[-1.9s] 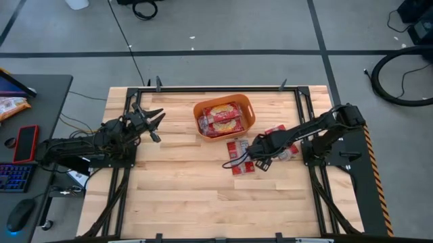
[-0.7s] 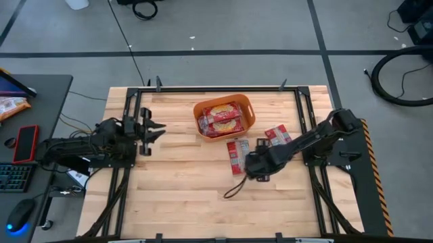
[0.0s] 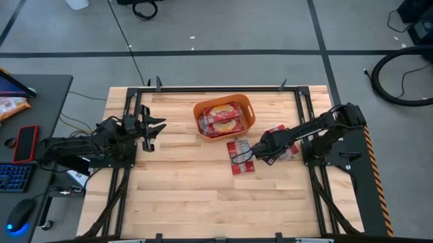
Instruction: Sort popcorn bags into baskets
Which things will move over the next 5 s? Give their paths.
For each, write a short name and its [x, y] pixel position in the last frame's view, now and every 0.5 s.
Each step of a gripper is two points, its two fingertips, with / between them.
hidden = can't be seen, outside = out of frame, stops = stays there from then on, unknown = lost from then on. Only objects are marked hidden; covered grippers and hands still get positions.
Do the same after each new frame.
red popcorn bag: [281, 143] [281, 143] [280, 143] [278, 139] hidden [273, 121] [255, 118] [237, 116] [225, 114] stops
robot's right gripper: [275, 151]/[281, 144] [277, 153]/[283, 146] [277, 152]/[278, 151] [278, 146]/[278, 146] [279, 135]/[279, 135] [279, 118]/[280, 118] [265, 101]/[265, 101] [231, 105]/[231, 105] [228, 111]/[228, 107] [229, 138]/[230, 131] [235, 160]/[237, 151]

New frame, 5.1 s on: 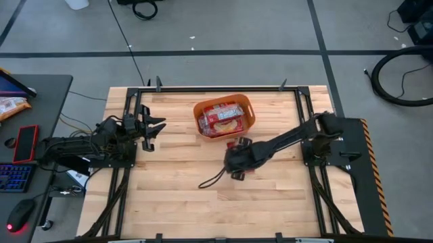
red popcorn bag: [240, 157] [242, 157] [260, 150] [260, 149] [261, 149] [261, 148] [265, 145] [272, 136] [273, 121] [260, 107] [235, 103]
robot's right gripper: [233, 163]/[236, 154] [231, 162]/[235, 154] [252, 158]/[253, 154] [253, 154]/[254, 152] [253, 159]/[257, 152] [259, 158]/[261, 153] [266, 154]/[266, 153] [275, 142]/[275, 142] [278, 127]/[278, 127] [261, 115]/[261, 115] [233, 110]/[233, 110]

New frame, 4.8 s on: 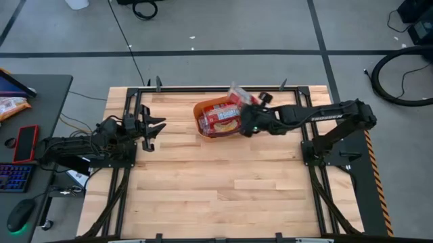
red popcorn bag: [244, 101] [222, 107] [223, 107] [223, 108] [222, 112] stops
robot's left gripper: [166, 119]/[166, 123] [166, 118]/[166, 123] [166, 118]/[166, 123] [165, 118]/[166, 123] [165, 118]/[165, 122] [164, 120]/[165, 125] [162, 115]/[163, 119] [159, 112]/[160, 116] [158, 113]/[159, 117] [161, 120]/[162, 124] [163, 126]/[163, 130]
robot's right gripper: [246, 108]/[246, 108] [225, 113]/[225, 113] [224, 114]/[224, 110] [226, 114]/[227, 109] [216, 110]/[217, 106] [220, 112]/[221, 108] [235, 119]/[237, 115] [248, 111]/[249, 108] [256, 106]/[257, 103] [262, 106]/[263, 103] [263, 108]/[264, 106]

